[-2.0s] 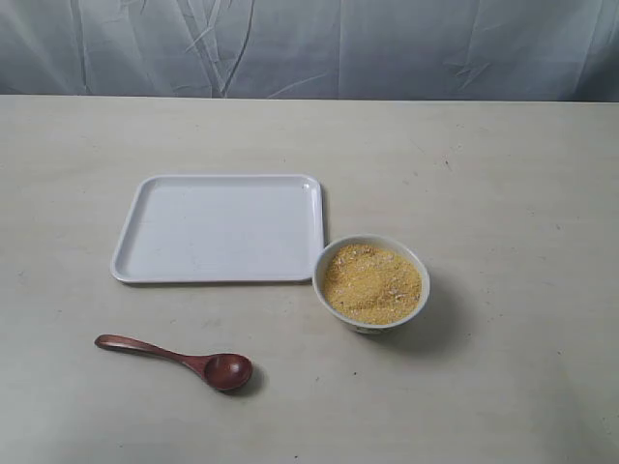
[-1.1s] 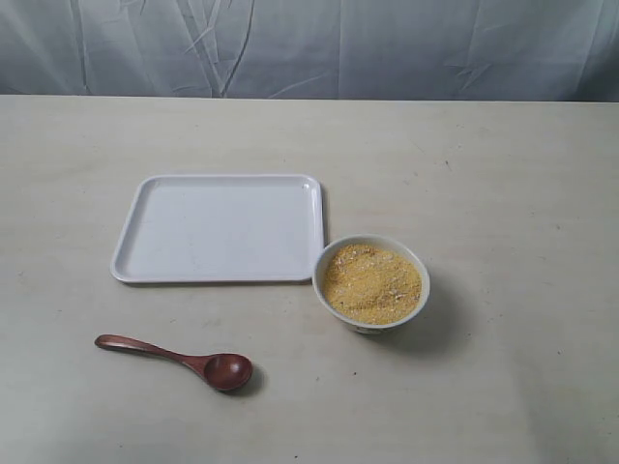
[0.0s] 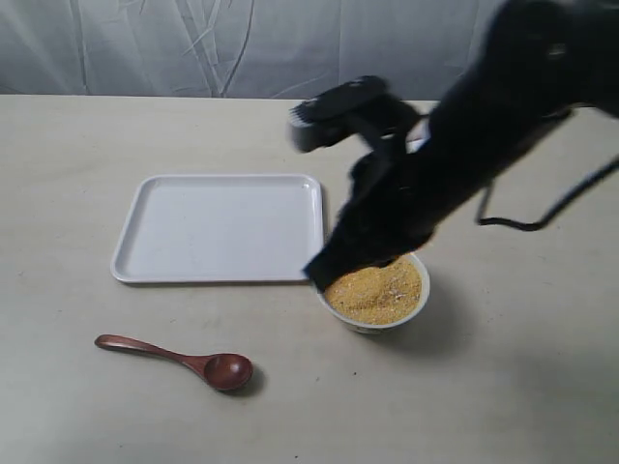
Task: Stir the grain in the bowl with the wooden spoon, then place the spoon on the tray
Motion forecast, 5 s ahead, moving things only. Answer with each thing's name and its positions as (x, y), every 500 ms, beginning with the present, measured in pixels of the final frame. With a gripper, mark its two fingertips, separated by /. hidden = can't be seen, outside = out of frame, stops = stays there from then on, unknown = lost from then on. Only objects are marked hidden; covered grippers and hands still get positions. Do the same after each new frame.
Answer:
dark wooden spoon: (180, 361) (180, 361) (185, 352) (236, 313) (348, 247) (381, 223) (399, 239) (389, 261) (390, 262) (389, 263) (384, 263)
robot's right gripper: (330, 264)/(330, 264) (113, 372)/(129, 341) (137, 369)/(149, 342) (211, 226)/(222, 219) (375, 181)/(386, 186) (392, 202)/(401, 211) (412, 196)/(422, 202) (393, 223)/(403, 229) (395, 227)/(405, 232) (394, 227)/(404, 233) (384, 221)/(413, 240)

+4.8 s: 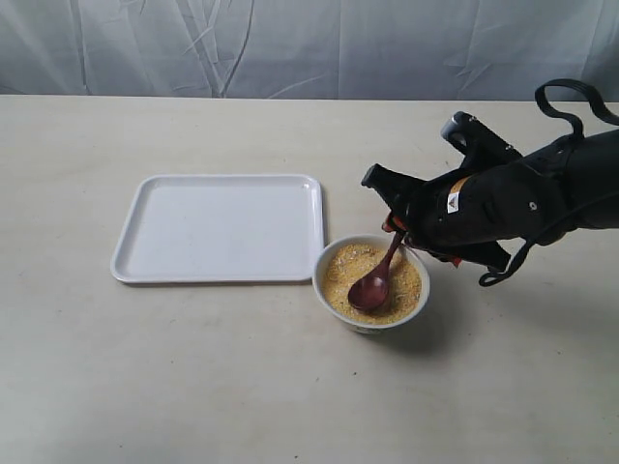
dark wooden spoon: (384, 263) (383, 263) (383, 263) (383, 263) (383, 263) (385, 265) (387, 262) (398, 232) (423, 153) (406, 172) (384, 175)
robot's right gripper: (387, 223)/(411, 237) (413, 199)/(445, 218) (453, 189)/(474, 205) (426, 223)/(443, 249) (387, 213)/(403, 238) (392, 219)/(397, 229) (391, 216)/(395, 227) (395, 180)/(397, 186) (411, 91)/(416, 92) (362, 137)/(369, 134) (371, 104)/(378, 101)

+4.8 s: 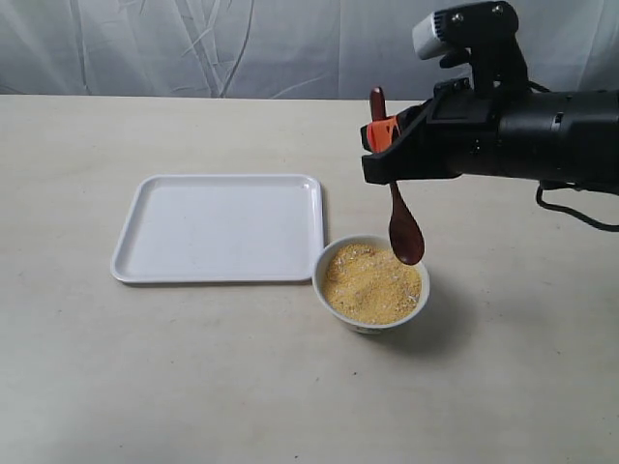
dark wooden spoon: (397, 184) (366, 162) (336, 141) (364, 152) (407, 172) (404, 188) (386, 201) (378, 192) (376, 208) (381, 207) (386, 207)
robot's right gripper: (363, 136)/(370, 133) (348, 43)/(356, 38) (309, 73)/(317, 71) (365, 80)/(374, 80) (406, 119)/(413, 120) (400, 145)/(407, 144) (359, 166)/(366, 164) (387, 150)/(395, 148) (376, 135)/(383, 133) (385, 182)/(393, 181) (373, 164)/(381, 163)

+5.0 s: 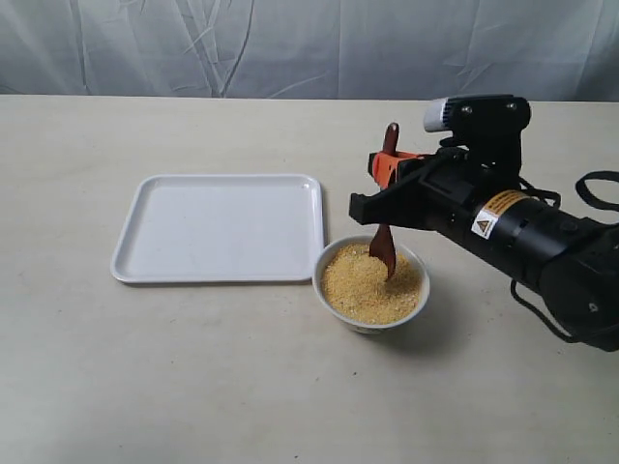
dark wooden spoon: (386, 207) (344, 186) (302, 164) (212, 162) (210, 192) (220, 213) (224, 227) stops
robot's right gripper: (373, 164)/(381, 163) (379, 155)/(387, 152) (302, 75)/(310, 76) (167, 105)/(174, 106) (196, 144)/(201, 148) (211, 166)/(223, 171) (234, 190)/(253, 194) (253, 165)/(270, 164) (419, 176)/(419, 176) (599, 238)/(599, 238) outside

